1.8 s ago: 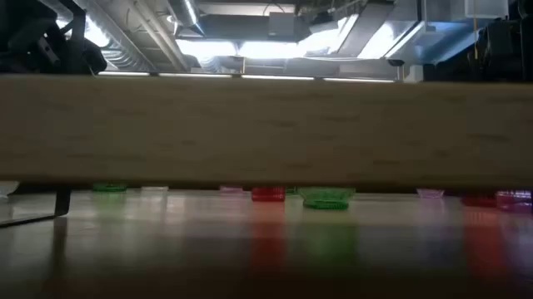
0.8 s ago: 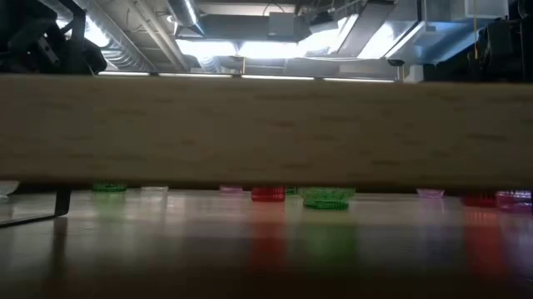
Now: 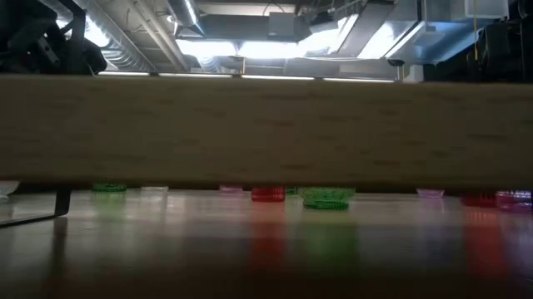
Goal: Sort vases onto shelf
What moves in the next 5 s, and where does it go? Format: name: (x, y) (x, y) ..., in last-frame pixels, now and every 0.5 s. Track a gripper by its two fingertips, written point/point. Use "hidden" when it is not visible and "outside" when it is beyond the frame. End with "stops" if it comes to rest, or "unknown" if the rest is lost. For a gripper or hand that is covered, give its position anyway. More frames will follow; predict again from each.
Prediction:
left gripper: (93, 75)/(105, 66) (93, 75)/(105, 66) (93, 75)/(105, 66) (94, 75)/(107, 67) (91, 54)/(105, 50) (89, 33)/(103, 32) (87, 17)/(102, 18) outside outside outside (142, 101)/(157, 100)
right gripper: (418, 86)/(425, 88) (418, 86)/(425, 87) (417, 67)/(422, 71) (426, 34)/(431, 37) (441, 28)/(446, 30) (456, 22)/(462, 24) (467, 17)/(475, 19) outside outside outside outside

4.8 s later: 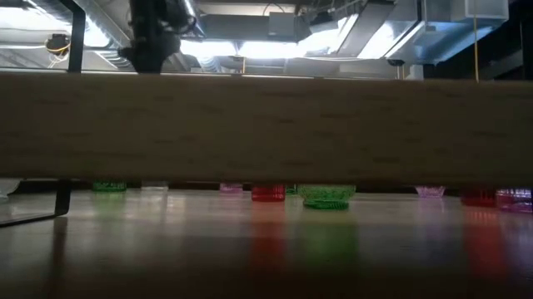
smooth clear glass vase: (156, 153) (156, 153) (156, 153) (156, 153) (154, 152) (152, 152) hidden (153, 15) hidden (169, 10) (102, 33)
left gripper: (142, 96)/(153, 95) (143, 109)/(162, 108) (144, 122)/(170, 122) (147, 131)/(172, 131) (148, 132)/(165, 132) (143, 116)/(160, 116) (139, 86)/(157, 86) outside outside outside (93, 0)/(120, 6)

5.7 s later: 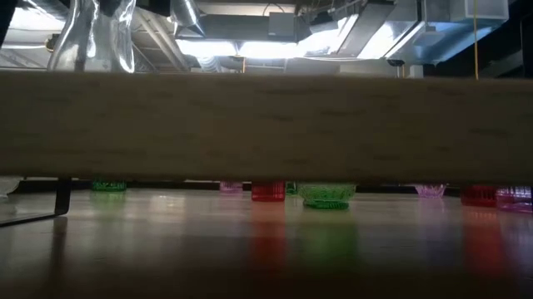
clear cut-glass vase: (0, 153) (0, 153) (0, 153) (0, 153) (0, 153) (0, 153) (7, 152) (12, 152) (11, 152) hidden hidden
left gripper: (85, 8)/(112, 15) outside outside outside (0, 54)/(0, 50) (0, 104)/(17, 104) (0, 118)/(21, 118) (0, 129)/(25, 129) (0, 129)/(23, 129) outside outside

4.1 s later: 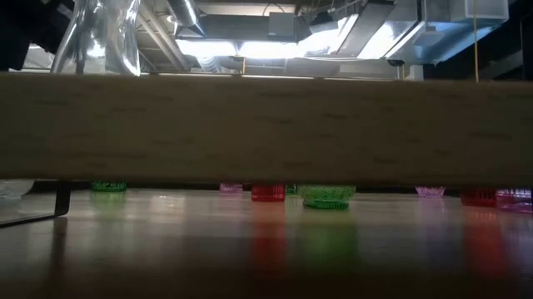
clear cut-glass vase: (11, 152) hidden hidden hidden hidden hidden hidden (38, 10) (40, 17) (58, 0) (71, 0)

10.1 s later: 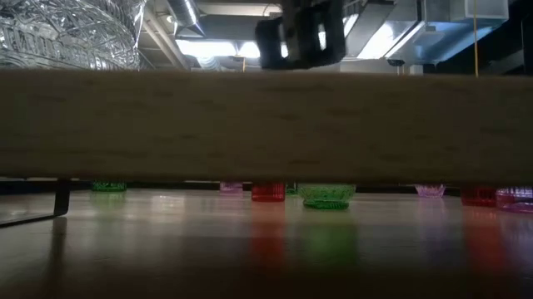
clear cut-glass vase: (57, 20) (57, 20) (57, 20) (52, 20) (46, 20) (41, 20) (35, 20) (25, 20) (20, 20) stops
right gripper: outside outside (192, 0)/(202, 0) (180, 0)/(191, 1) (161, 13)/(173, 15) (137, 45)/(147, 48) (113, 76)/(121, 81) (97, 51)/(102, 63) (90, 40)/(98, 60) (202, 17)/(207, 26) outside

